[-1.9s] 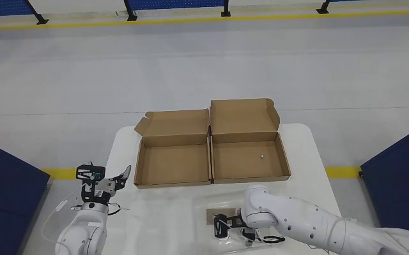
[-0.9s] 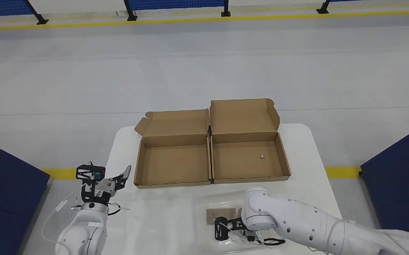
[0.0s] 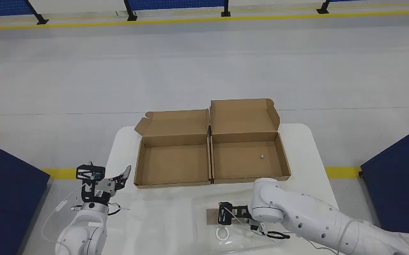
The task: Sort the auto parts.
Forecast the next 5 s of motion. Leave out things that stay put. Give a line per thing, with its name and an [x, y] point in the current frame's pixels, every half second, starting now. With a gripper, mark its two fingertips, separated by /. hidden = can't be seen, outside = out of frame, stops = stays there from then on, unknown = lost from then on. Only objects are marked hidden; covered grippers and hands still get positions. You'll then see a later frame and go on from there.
robot's right gripper: [251, 222]/[251, 219] [250, 222]/[251, 218] [246, 214]/[246, 211] [245, 215]/[245, 212] [242, 212]/[242, 210] [244, 205]/[243, 203] [242, 205]/[242, 203] [248, 208]/[249, 206] [249, 213]/[249, 210] [247, 212]/[247, 209] [248, 217]/[249, 214]

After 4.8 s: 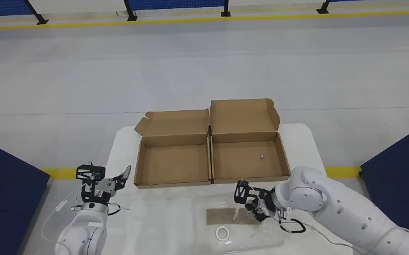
robot's right gripper: [248, 215]/[249, 212] [248, 218]/[248, 215] [248, 222]/[248, 219] [246, 225]/[248, 215] [250, 231]/[252, 206] [249, 239]/[251, 201] [252, 243]/[254, 205] [252, 239]/[252, 209] [249, 231]/[249, 214] [249, 228]/[250, 218] [249, 223]/[249, 218]

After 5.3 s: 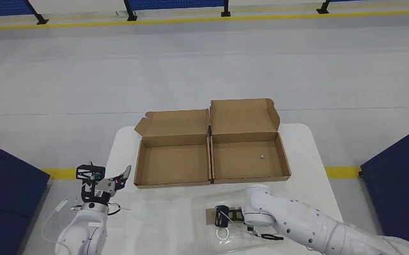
metal elbow fitting: hidden hidden hidden hidden hidden hidden hidden [238, 207] [240, 204] [243, 194] [248, 184]
robot's right gripper: [249, 223]/[249, 218] [249, 227]/[249, 215] [247, 228]/[247, 210] [245, 228]/[245, 210] [244, 220]/[244, 216] [242, 218]/[242, 214] [241, 215]/[242, 211] [236, 209]/[237, 206] [240, 204]/[240, 201] [237, 201]/[237, 199] [251, 180]/[249, 179]

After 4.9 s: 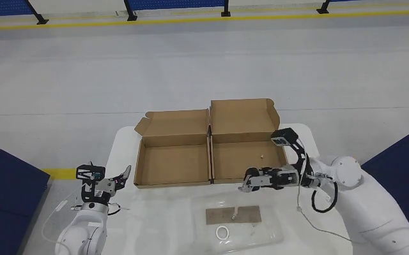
metal elbow fitting: [245, 185] [258, 180] [265, 182] [272, 176] [285, 168] [308, 154] [296, 153] [308, 155] [351, 151] [332, 158] [320, 163]
robot's right gripper: [248, 182]/[246, 181] [253, 178]/[250, 177] [272, 177]/[266, 178] [274, 171]/[267, 172] [295, 157]/[285, 160] [322, 137]/[312, 142] [307, 137]/[297, 141] [303, 145]/[293, 149] [360, 136]/[348, 140] [320, 150]/[309, 154] [334, 149]/[322, 153]

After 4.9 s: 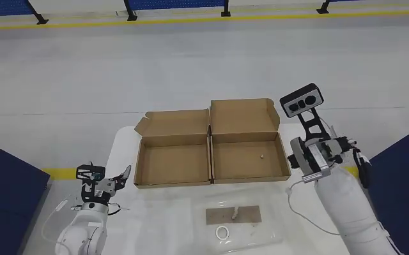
metal elbow fitting: [318, 164] [328, 161] [316, 169] [289, 186] [279, 194] [270, 179] [263, 166] hidden hidden hidden hidden
robot's right gripper: [325, 151]/[313, 155] [341, 147]/[329, 152] [328, 147]/[317, 151] [294, 176]/[287, 178] [280, 186]/[276, 188] [264, 169]/[266, 169] [261, 164]/[263, 164] [267, 152]/[270, 151] [256, 155]/[259, 154] stops

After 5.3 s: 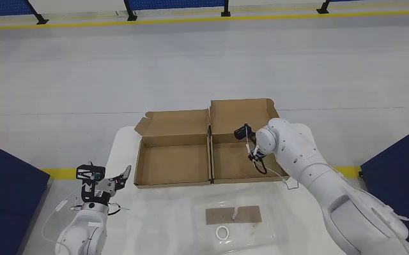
robot's right gripper: [252, 159]/[254, 158] [250, 161]/[253, 160] [249, 159]/[252, 157] [249, 159]/[252, 157] [246, 160]/[253, 155] [241, 162]/[256, 151] [234, 159]/[257, 143] [229, 154]/[247, 134] [226, 157]/[244, 136] [212, 178]/[225, 145] [226, 208]/[235, 168]

